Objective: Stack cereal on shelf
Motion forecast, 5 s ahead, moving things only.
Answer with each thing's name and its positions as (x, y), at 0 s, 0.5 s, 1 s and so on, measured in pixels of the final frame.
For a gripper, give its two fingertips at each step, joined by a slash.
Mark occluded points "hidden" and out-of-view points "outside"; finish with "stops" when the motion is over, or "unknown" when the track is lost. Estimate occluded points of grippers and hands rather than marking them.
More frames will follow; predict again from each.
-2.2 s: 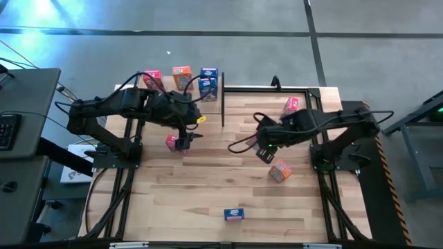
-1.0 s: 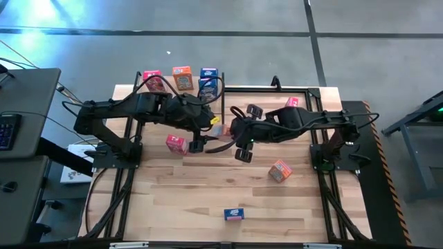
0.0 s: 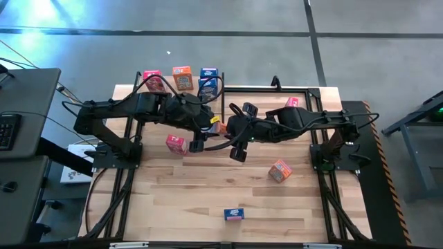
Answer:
orange cereal box: (217, 128) (217, 128) (216, 126) (215, 125) (204, 123) (191, 122) (183, 121) (182, 121) (182, 121) stops
robot's left gripper: (219, 123)/(218, 134) (219, 124)/(218, 134) (219, 124)/(218, 134) (215, 119)/(215, 129) (199, 115)/(199, 125) (186, 115)/(186, 125) (179, 113)/(180, 123) (179, 113)/(180, 123) (179, 112)/(180, 122) stops
robot's right gripper: (226, 136)/(228, 128) (226, 137)/(228, 128) (225, 139)/(229, 125) (236, 134)/(239, 118) (244, 128)/(249, 112) (248, 126)/(253, 111) (258, 121)/(265, 106) (271, 116)/(279, 100) (281, 130)/(283, 115) (285, 139)/(286, 126) (283, 147)/(283, 134)

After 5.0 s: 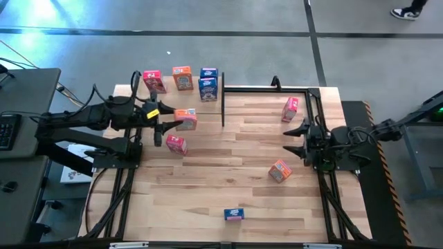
orange cereal box: (186, 120) (186, 113) (184, 107) (184, 102) (183, 97) (182, 94) (183, 92) stops
robot's left gripper: (181, 112)/(183, 121) (181, 106)/(183, 115) (179, 100)/(182, 108) (179, 95)/(183, 102) (178, 92)/(182, 98) (177, 89)/(181, 95) (179, 87)/(184, 93) (179, 86)/(183, 91) (179, 85)/(184, 92) (172, 83)/(179, 91) (170, 87)/(176, 96)
robot's right gripper: (283, 147)/(283, 134) (281, 156)/(279, 144) stops

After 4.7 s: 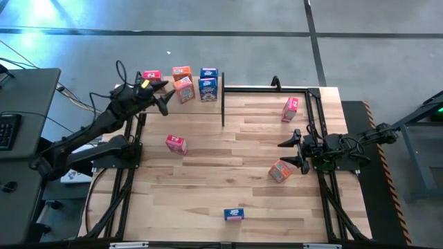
robot's left gripper: (169, 82)/(175, 90) (176, 96)/(180, 106) (183, 98)/(189, 107) (183, 96)/(189, 104) (182, 95)/(189, 103) (185, 103)/(190, 112) (182, 120)/(184, 131) (179, 132)/(179, 143) (178, 133)/(178, 147) (178, 135)/(177, 149) (178, 138)/(177, 149)

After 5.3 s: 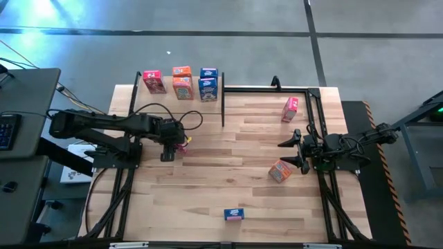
pink cereal box: (176, 145) (176, 145) (170, 141) (162, 126) (156, 108) (154, 95) (155, 92) stops
robot's left gripper: (178, 141)/(177, 148) (177, 142)/(177, 148) (172, 140)/(171, 146) (163, 126)/(163, 133) (156, 102)/(156, 110) (155, 93)/(155, 100) (155, 91)/(156, 98) (156, 88)/(156, 96) (156, 87)/(156, 96) (155, 85)/(156, 96) (153, 82)/(154, 93)

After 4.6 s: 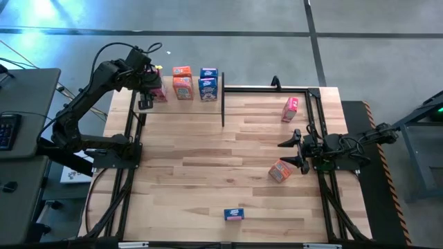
robot's left gripper: (155, 85)/(156, 96) (152, 82)/(153, 93) (147, 77)/(150, 88) (159, 83)/(162, 94) (172, 97)/(174, 108) (179, 111)/(180, 122) (180, 122)/(182, 132) (183, 124)/(185, 135) (185, 124)/(186, 134) stops
robot's right gripper: (280, 158)/(277, 146) (280, 158)/(277, 146) (280, 158)/(277, 146) (280, 158)/(277, 146) (280, 158)/(277, 146) (280, 158)/(277, 146) (280, 158)/(277, 146) (280, 156)/(277, 146) (288, 145)/(284, 134) (295, 121)/(297, 111) (297, 105)/(304, 99)

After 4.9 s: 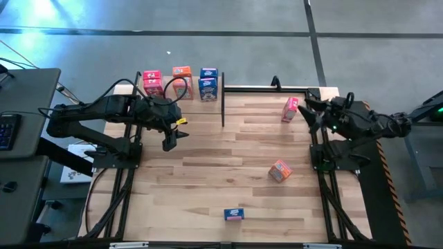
pink cereal box: (290, 109) (290, 109) (290, 109) (290, 109) (290, 109) (290, 109) (290, 109) (290, 110) (288, 112) (277, 116) (260, 120)
robot's left gripper: (187, 123)/(188, 134) (187, 123)/(188, 134) (187, 118)/(188, 130) (188, 117)/(188, 128) (189, 113)/(190, 124) (190, 112)/(191, 124) (189, 110)/(191, 121) (189, 109)/(191, 120) (189, 109)/(191, 120) (190, 110)/(191, 121) (191, 115)/(192, 127)
robot's right gripper: (297, 107)/(303, 100) (295, 107)/(304, 105) (292, 110)/(304, 110) (292, 111)/(305, 112) (289, 105)/(301, 106) (288, 107)/(300, 108) (287, 110)/(299, 110) (289, 110)/(296, 110) (288, 112)/(294, 111) (278, 117)/(284, 115) (263, 122)/(268, 119)

